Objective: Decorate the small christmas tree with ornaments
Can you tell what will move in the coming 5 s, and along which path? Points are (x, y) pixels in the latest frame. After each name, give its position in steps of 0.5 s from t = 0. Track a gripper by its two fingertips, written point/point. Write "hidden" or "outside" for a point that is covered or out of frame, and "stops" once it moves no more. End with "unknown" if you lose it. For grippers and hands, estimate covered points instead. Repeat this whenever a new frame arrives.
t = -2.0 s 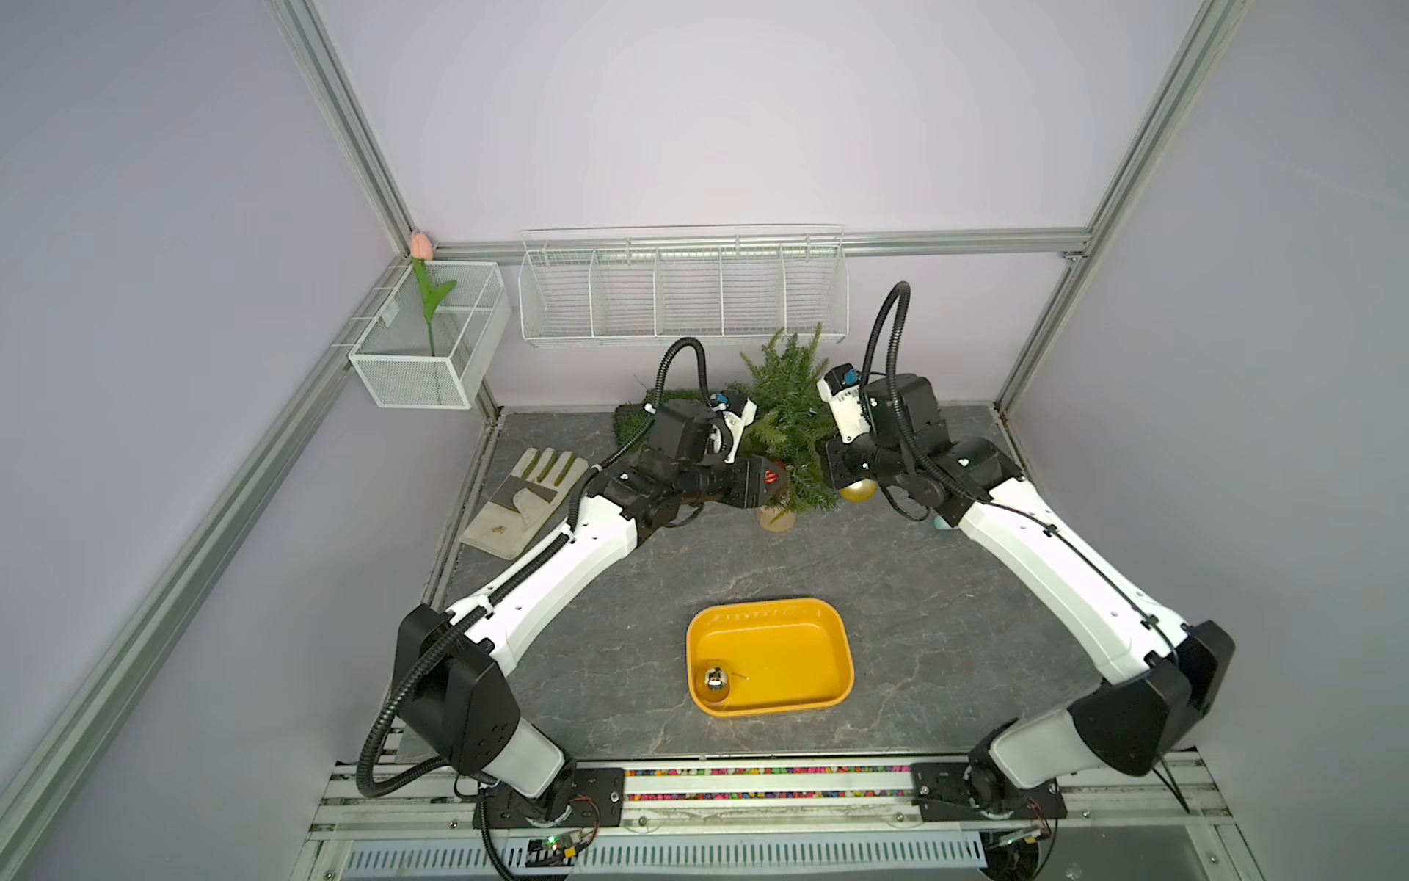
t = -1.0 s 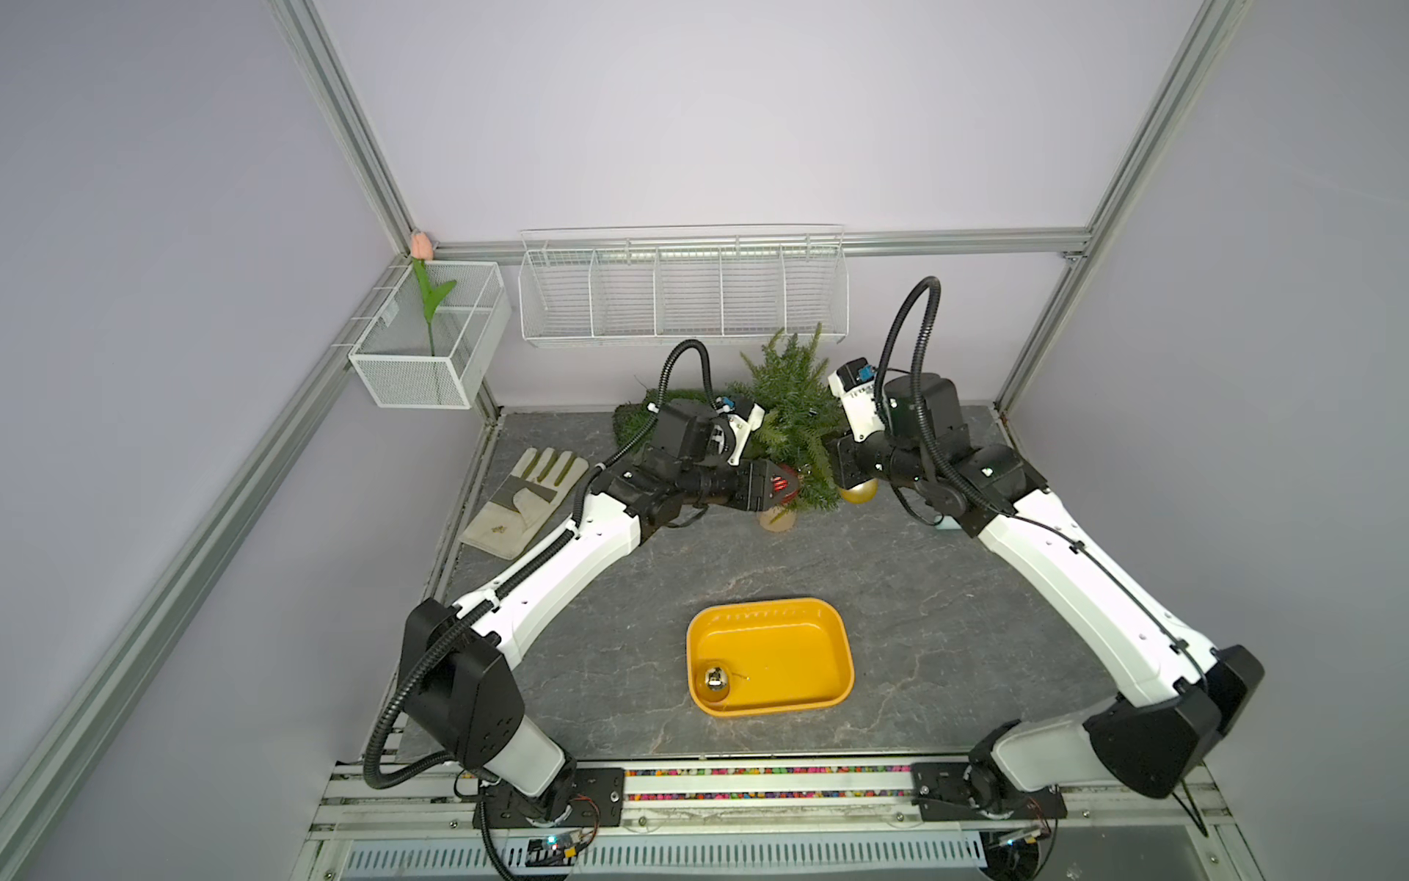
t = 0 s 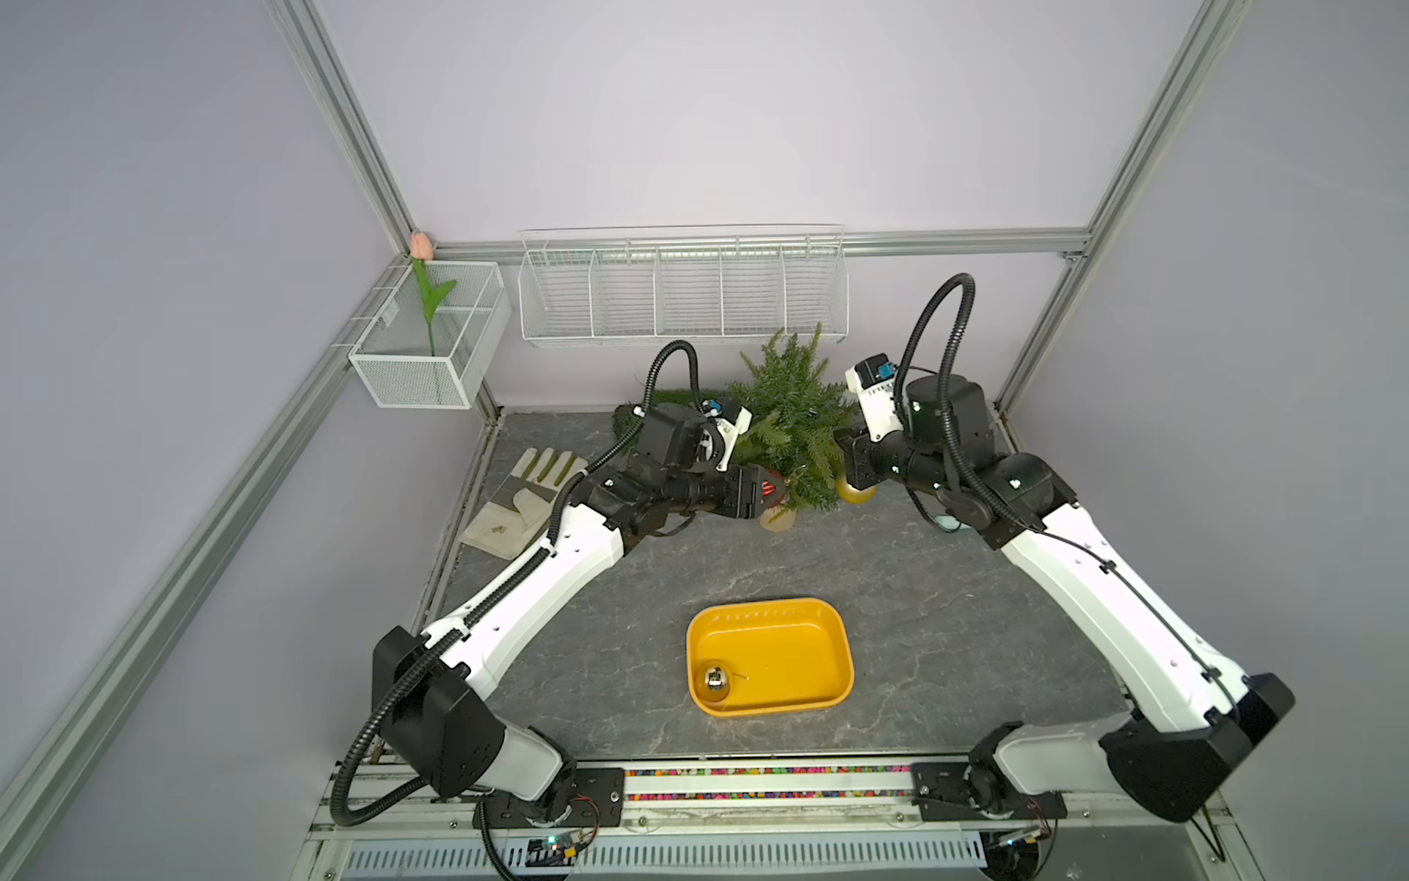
red ball ornament: (768, 489) (786, 524) stops
silver ball ornament: (715, 683) (715, 683) (715, 683) (715, 683) (715, 683) hidden hidden hidden (753, 551) (757, 528) (757, 522)
robot's left gripper: (752, 483)/(782, 489) (742, 490)/(787, 498) (704, 478)/(751, 485) (685, 525)/(728, 530) (710, 649)/(750, 664) (706, 682)/(746, 698) (721, 689)/(755, 702) (740, 636)/(774, 651) (737, 549)/(769, 576) (743, 513)/(776, 542) (743, 507)/(776, 537)
robot's right gripper: (837, 432)/(840, 431) (839, 436)/(841, 435) (824, 460)/(827, 459) (776, 588)/(783, 584) (854, 547)/(864, 544) (867, 550)/(878, 547) (875, 548)/(886, 545) (877, 546)/(889, 544) (831, 544)/(846, 532) (795, 557)/(814, 524) (789, 523)/(804, 507)

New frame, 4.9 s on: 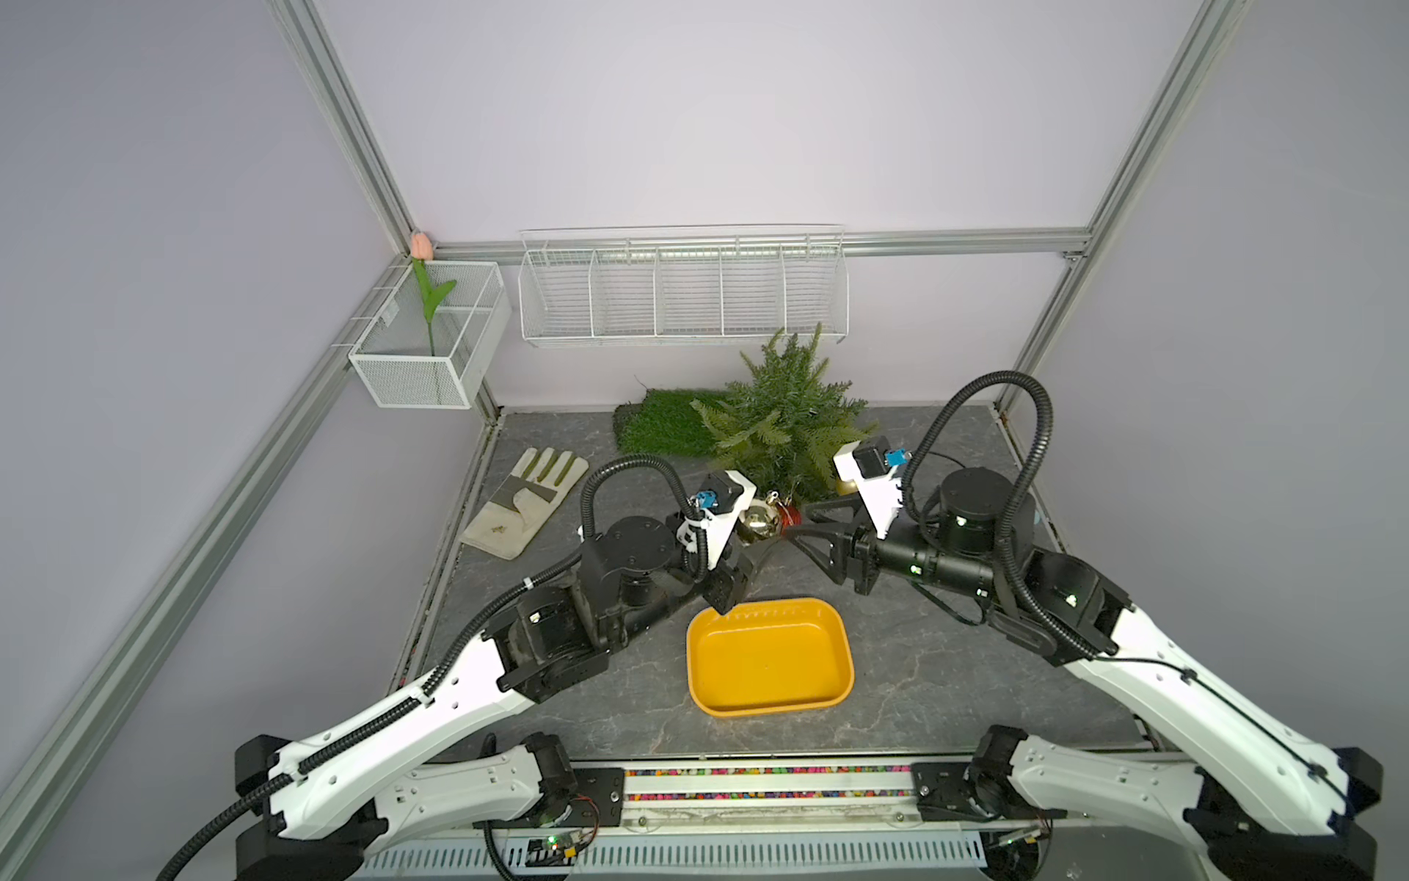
silver ball ornament: (757, 522) (757, 522) (762, 522) (748, 504) (718, 478) (678, 463) (694, 467) (689, 476) (716, 458) (736, 433) (751, 402)
robot's left gripper: (743, 508)/(776, 537) (743, 507)/(776, 536) (746, 508)/(780, 537) (735, 493)/(767, 518) (708, 472)/(739, 491) (669, 460)/(698, 474) (687, 465)/(712, 478) (684, 474)/(709, 489) (718, 480)/(741, 498) (713, 406)/(738, 426) (732, 377)/(753, 398)
robot's right gripper: (782, 528)/(801, 508) (802, 513)/(809, 506) (803, 510)/(808, 505) (796, 485)/(797, 483) (767, 448)/(769, 447) (727, 425)/(729, 424) (726, 428)/(727, 427) (719, 435)/(720, 434) (754, 442)/(755, 441) (774, 387)/(776, 386) (777, 359)/(779, 358)

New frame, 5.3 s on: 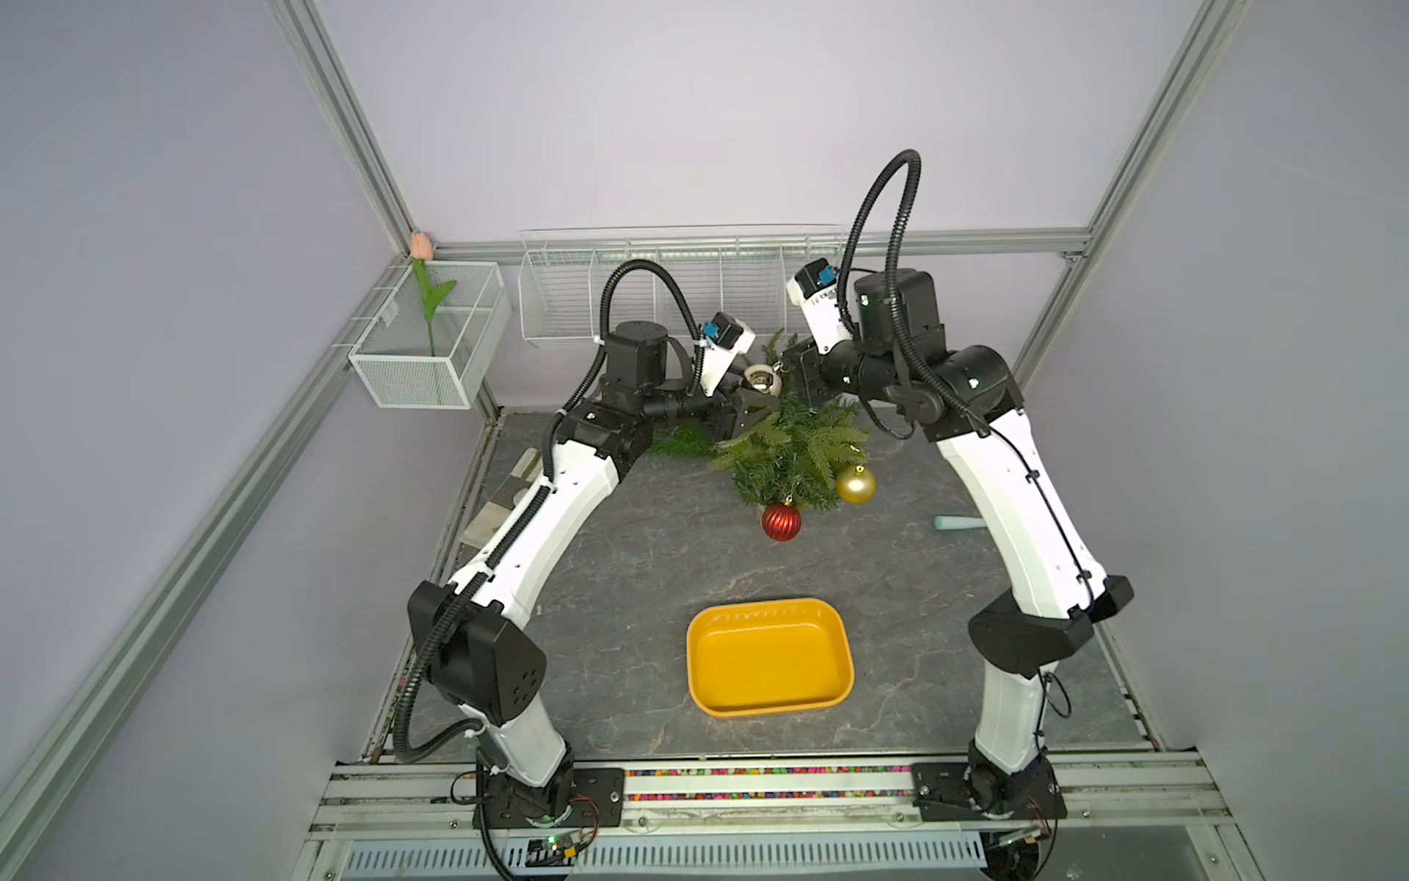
robot's right gripper: (791, 352)/(792, 351) (800, 353)/(802, 352) (802, 354)/(804, 354) (798, 357)/(800, 356) (798, 362)/(799, 361) (809, 359)/(811, 358) (823, 355)/(824, 354) (821, 359)/(823, 358) (824, 353)/(825, 352) (816, 359)/(818, 358) (821, 342)/(822, 342)

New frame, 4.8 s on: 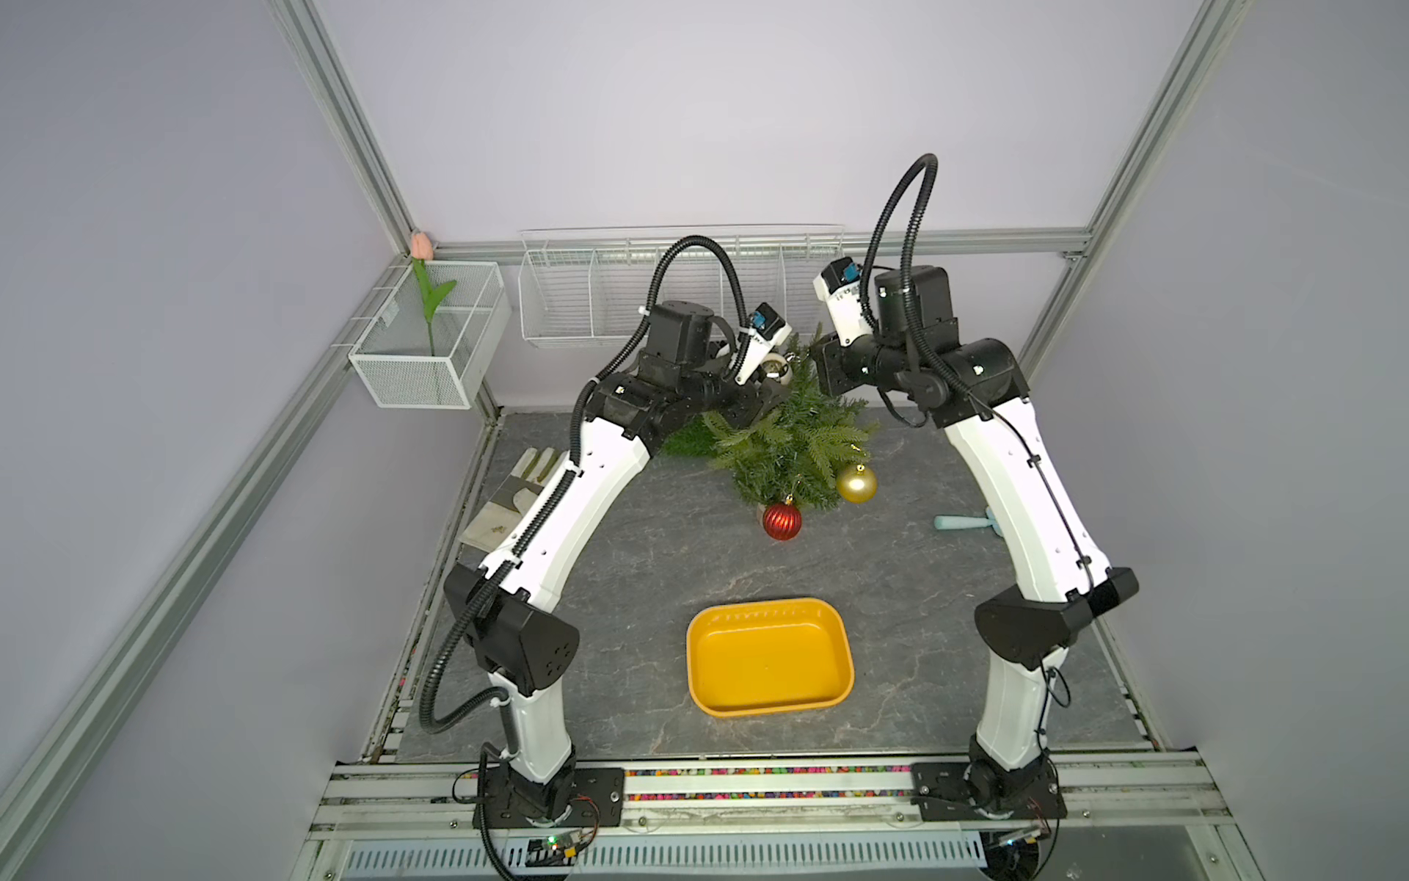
silver ball ornament: (773, 372) (773, 372) (773, 368) (771, 372) (768, 382) (766, 389) (762, 400) stops
robot's left gripper: (764, 366)/(787, 392) (764, 366)/(787, 392) (762, 362)/(786, 388) (762, 366)/(785, 392) (761, 377)/(784, 401) (758, 386)/(781, 410) (752, 393)/(777, 419) (730, 388)/(775, 430) (632, 407)/(692, 433) (546, 500)/(610, 494) (519, 539)/(577, 525)
robot's right gripper: (817, 348)/(819, 347) (820, 340)/(821, 339) (813, 341)/(814, 341) (813, 351)/(815, 350) (807, 360)/(819, 355) (826, 350)/(856, 341) (830, 349)/(862, 340) (833, 350)/(866, 340) (876, 395)/(934, 383) (933, 492)/(990, 493) (939, 542)/(989, 551)

